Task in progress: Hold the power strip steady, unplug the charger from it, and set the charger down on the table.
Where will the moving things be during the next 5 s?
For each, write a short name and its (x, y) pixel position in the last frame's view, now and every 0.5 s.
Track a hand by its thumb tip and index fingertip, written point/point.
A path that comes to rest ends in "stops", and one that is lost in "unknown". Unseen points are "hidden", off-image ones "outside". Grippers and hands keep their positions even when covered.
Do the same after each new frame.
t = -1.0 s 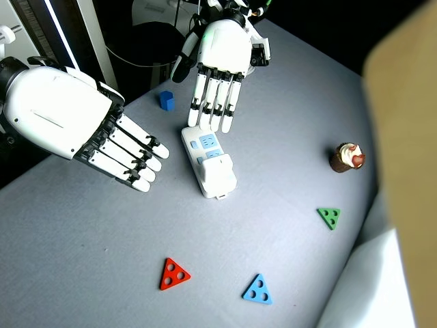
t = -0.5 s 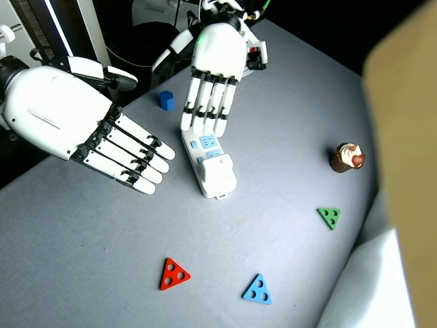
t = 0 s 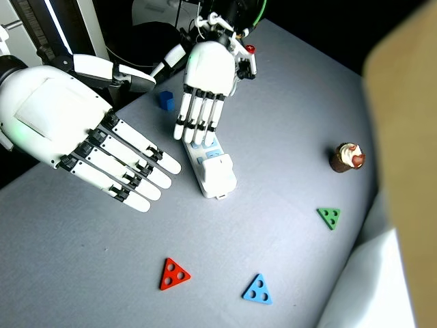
left robot hand: (154, 84)/(179, 169) (159, 120)/(195, 175) (168, 152)/(212, 181) (188, 163)/(233, 187) (200, 167)/(245, 188) (206, 166)/(252, 184) (207, 167)/(254, 183) (206, 170)/(245, 182) (206, 172)/(235, 180) (209, 173)/(235, 179) (201, 168)/(230, 172)
right robot hand: (145, 83)/(178, 138) (148, 88)/(178, 142) (151, 91)/(178, 146) stops

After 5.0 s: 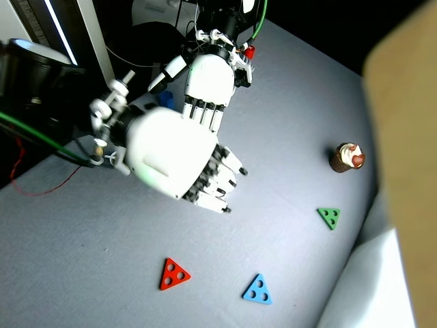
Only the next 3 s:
white charger: hidden (174, 173) (161, 196) (173, 193) (185, 190) stops
left robot hand: (201, 168)/(230, 172) (163, 170)/(190, 172) (150, 191)/(179, 193) (168, 170)/(205, 177) (186, 148)/(231, 160) (158, 97)/(203, 112) (121, 80)/(171, 92)
right robot hand: (150, 92)/(179, 146) (150, 92)/(179, 146) (150, 92)/(179, 146) (151, 92)/(179, 146) (151, 92)/(179, 146) (151, 92)/(179, 146) (162, 90)/(197, 145)

